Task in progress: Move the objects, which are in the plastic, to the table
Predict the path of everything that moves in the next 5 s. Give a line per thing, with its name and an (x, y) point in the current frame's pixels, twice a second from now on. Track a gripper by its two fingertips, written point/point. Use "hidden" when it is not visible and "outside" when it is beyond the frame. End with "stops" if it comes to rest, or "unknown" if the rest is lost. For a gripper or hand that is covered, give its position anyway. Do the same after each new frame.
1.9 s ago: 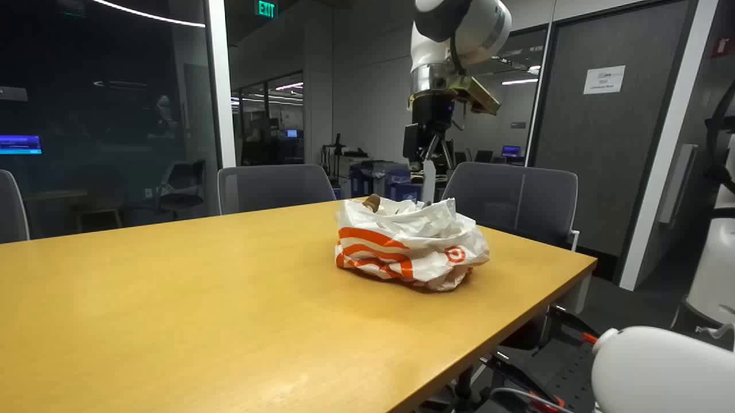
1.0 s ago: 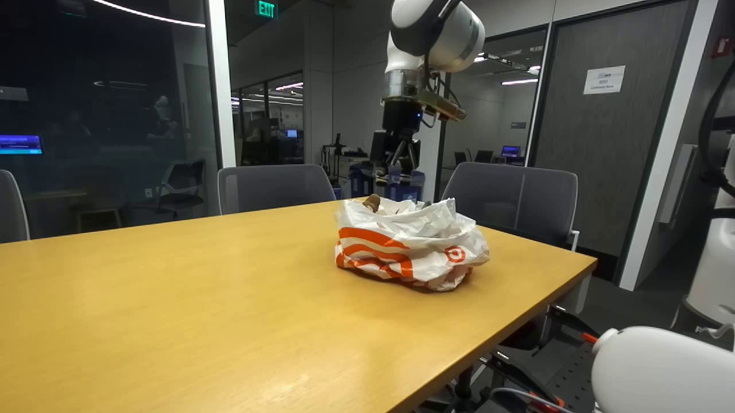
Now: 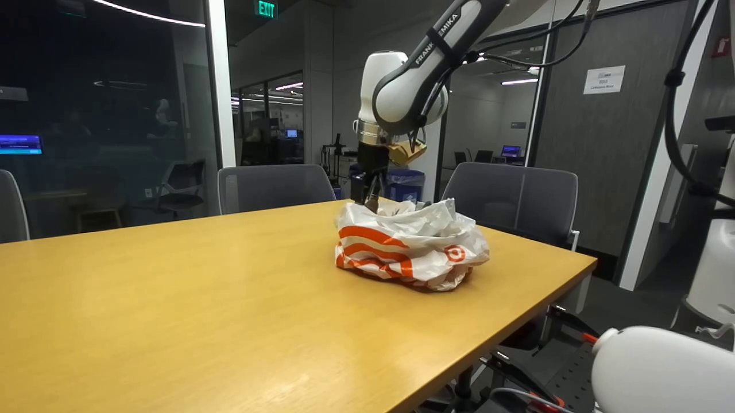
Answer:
white and orange plastic bag: (410, 244) (410, 244) (401, 239) (391, 232) (385, 228) stops
brown plush animal: (385, 228) (382, 228) (374, 210) (366, 188) (343, 150) (305, 155) (271, 211) (255, 245) stops
gripper: (373, 202)/(360, 213) (365, 206)/(361, 210) (362, 203)/(362, 203) (360, 166)/(360, 166) (348, 95)/(348, 96) (310, 78)/(309, 79) (284, 148)/(279, 150) (326, 125)/(313, 132) (377, 162)/(360, 169) (384, 195)/(368, 204) (388, 211)/(374, 217)

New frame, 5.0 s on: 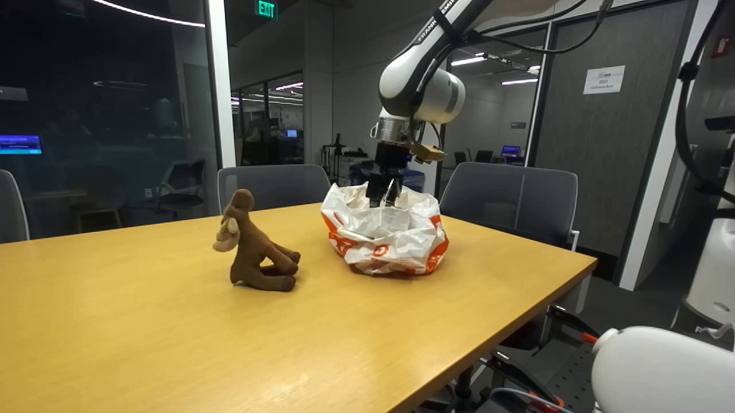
red plush radish with green leaves: hidden hidden hidden hidden hidden hidden hidden hidden (370, 212) (365, 180) (355, 133)
gripper: (388, 211)/(374, 217) (382, 218)/(371, 224) (382, 222)/(372, 229) (384, 228)/(376, 237) (383, 237)/(377, 245) (378, 240)/(377, 242) (375, 237)/(375, 237) (370, 219)/(370, 219) (368, 181)/(368, 182) (367, 140)/(366, 141) (367, 79)/(367, 79)

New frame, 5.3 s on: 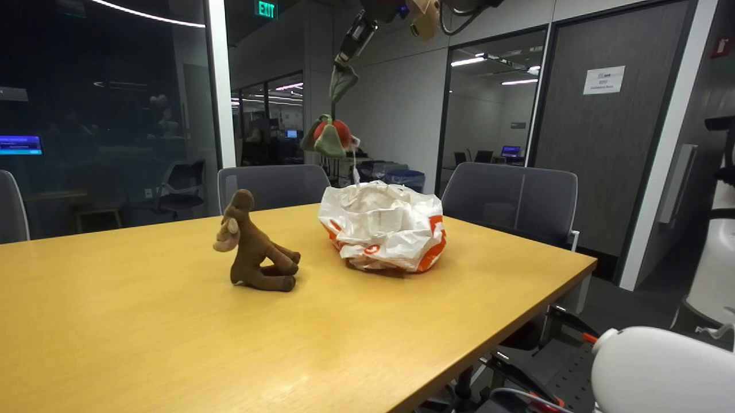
red plush radish with green leaves: (331, 122) (299, 181) (305, 263) (319, 319) (320, 339) (320, 357) stops
gripper: (338, 64)/(338, 65) (314, 118)/(313, 119) (319, 184)/(320, 184) (331, 180)/(332, 179) (348, 142)/(342, 141) (349, 148)/(343, 147) (359, 150)/(352, 152) (364, 175)/(348, 179) (370, 202)/(350, 207) (376, 197)/(354, 201) (391, 203)/(368, 206)

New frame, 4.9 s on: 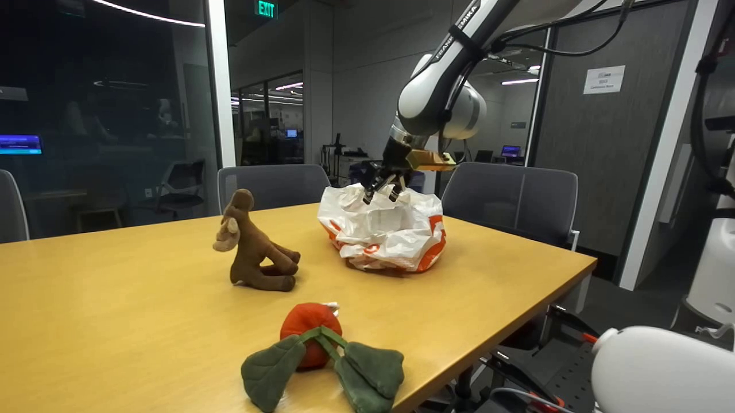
gripper: (390, 200)/(367, 203) (387, 226)/(363, 230) (391, 238)/(369, 246) (379, 245)/(365, 251) (365, 242)/(365, 242) (363, 207)/(363, 207) (369, 217)/(358, 224) (379, 221)/(357, 233) (380, 234)/(360, 245) (375, 240)/(362, 247) (367, 225)/(354, 231)

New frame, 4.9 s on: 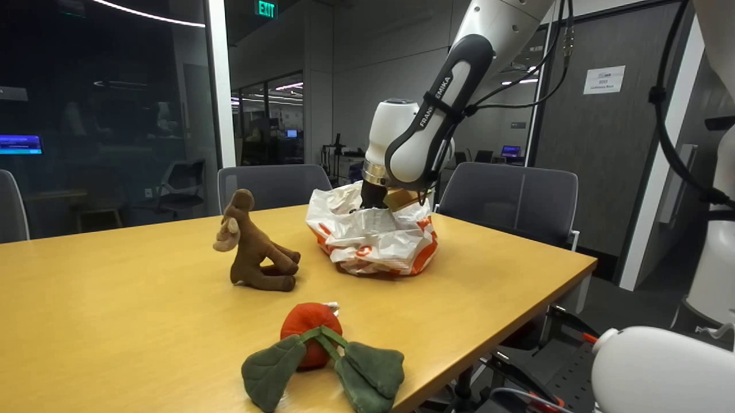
dark grey whiteboard eraser: hidden hidden (325, 185) (313, 181) (301, 177) (252, 201) (240, 322) stops
gripper: (371, 234)/(358, 241) (360, 199)/(345, 205) (337, 182)/(324, 189) (308, 178)/(300, 190) (302, 171)/(296, 184) (245, 189)/(240, 208) (272, 218)/(274, 249) (293, 204)/(276, 223) (318, 194)/(288, 209) (352, 136)/(315, 144) (405, 29)/(369, 27)

